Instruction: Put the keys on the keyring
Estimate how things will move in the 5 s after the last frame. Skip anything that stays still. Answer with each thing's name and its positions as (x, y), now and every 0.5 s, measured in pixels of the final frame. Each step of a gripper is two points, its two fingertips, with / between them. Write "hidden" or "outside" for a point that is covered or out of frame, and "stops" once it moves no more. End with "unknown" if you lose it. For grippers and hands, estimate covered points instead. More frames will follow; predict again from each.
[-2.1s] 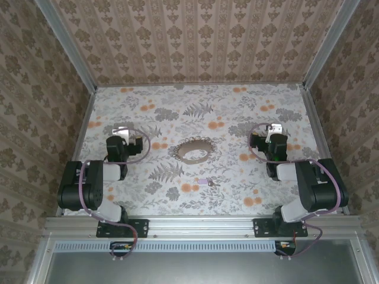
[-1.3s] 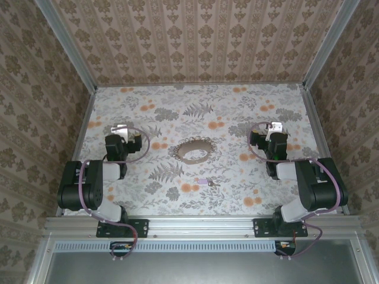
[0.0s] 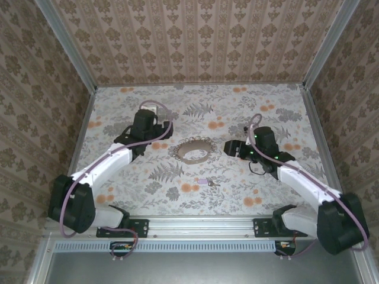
robot's left gripper: (148, 125)/(168, 125) (157, 124)/(176, 124) (159, 124)/(178, 123) (160, 124)/(179, 123) (160, 123)/(179, 122) (161, 122)/(179, 122) (161, 122)/(179, 121) (161, 122)/(179, 121) (162, 125)/(180, 124) (163, 127)/(180, 127) (164, 127)/(180, 127)
robot's right gripper: (225, 146)/(237, 148) (213, 154)/(219, 156) (208, 151)/(214, 152) (206, 147)/(212, 149) (207, 148)/(214, 150) (207, 148)/(213, 150) (206, 149)/(210, 150) (204, 150)/(210, 151) (207, 147)/(213, 147) (206, 150)/(212, 151) (205, 149)/(211, 150)

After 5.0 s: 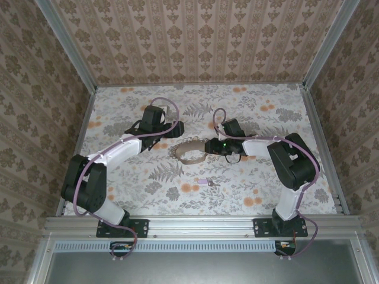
oval metal plate with keyrings: (192, 150) (191, 150) (191, 151) (191, 151) (191, 150) (191, 148) (191, 146) (196, 136) (198, 126) (200, 123) (202, 123)
robot's left gripper: (164, 127)/(180, 127) (164, 127)/(180, 127) (164, 127)/(180, 127) (164, 127)/(181, 126) (164, 127)/(181, 126) (164, 127)/(181, 126) (164, 126)/(180, 125) (157, 99)/(171, 98) (177, 96)/(181, 96) (196, 97)/(198, 98) (205, 100)/(206, 101)
robot's right gripper: (205, 149)/(211, 150) (202, 149)/(206, 150) (203, 153)/(210, 153) (203, 154)/(210, 153) (205, 153)/(210, 153) (207, 152)/(208, 152) (206, 148)/(206, 148) (204, 122)/(204, 122) (204, 100)/(204, 100) (206, 102)/(206, 102) (209, 102)/(209, 102)

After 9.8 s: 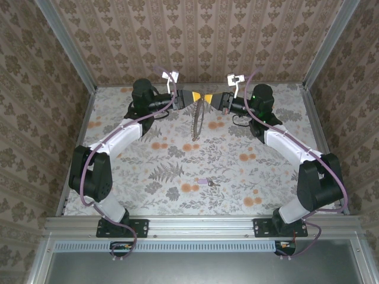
oval metal plate with keyrings: (198, 119) (197, 120) (196, 120) (194, 121) (194, 121) (198, 126) (202, 127) (206, 127) (216, 127) (212, 127) (208, 126)
robot's left gripper: (199, 96)/(200, 96) (203, 96)/(204, 97) (204, 97)/(204, 97) (203, 98)/(204, 98) (203, 98)/(203, 98) (203, 102)/(203, 102) (204, 103)/(205, 104) (206, 106)/(206, 106) (207, 109)/(207, 109) (204, 107)/(204, 107) (204, 107)/(204, 107)
robot's right gripper: (206, 97)/(206, 97) (205, 97)/(205, 97) (205, 97)/(205, 97) (204, 98)/(205, 98) (204, 98)/(205, 98) (204, 99)/(204, 99) (204, 100)/(204, 100) (204, 99)/(205, 98) (211, 94)/(214, 94) (213, 101)/(215, 101) (207, 106)/(209, 106)

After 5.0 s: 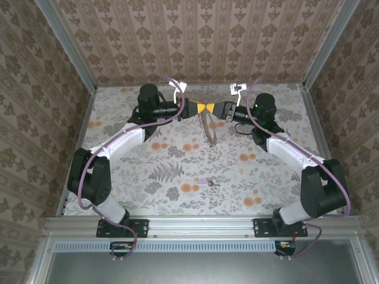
oval metal plate with keyrings: (208, 126) (206, 126) (203, 125) (205, 119) (204, 103) (208, 97) (208, 99) (205, 105) stops
robot's left gripper: (204, 107)/(204, 107) (204, 107)/(204, 107) (204, 106)/(204, 106) (183, 87)/(189, 91) (188, 81)/(191, 83) (198, 77)/(199, 79) (204, 79)/(205, 80) (203, 77)/(204, 79) (202, 78)/(203, 80) (205, 80)/(206, 82) (206, 81)/(206, 82)
robot's right gripper: (207, 106)/(209, 105) (208, 106)/(208, 106) (207, 106)/(207, 106) (209, 99)/(209, 98) (211, 80)/(211, 80) (214, 75)/(214, 75) (213, 76)/(213, 75) (210, 80)/(210, 80) stops

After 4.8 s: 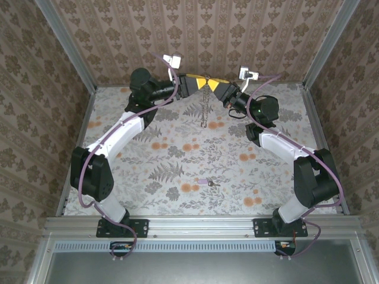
oval metal plate with keyrings: (205, 104) (203, 106) (202, 107) (203, 111) stops
robot's left gripper: (205, 80)/(206, 82) (206, 83)/(206, 84) (206, 85)/(206, 87) (204, 88)/(204, 89) (203, 90)/(203, 92) (201, 90)/(202, 94) (198, 88)/(200, 92) (199, 89)/(201, 93) (200, 89)/(201, 92) (201, 89)/(203, 92) (203, 89)/(203, 91)
robot's right gripper: (209, 81)/(209, 81) (208, 82)/(208, 82) (207, 86)/(207, 86) stops

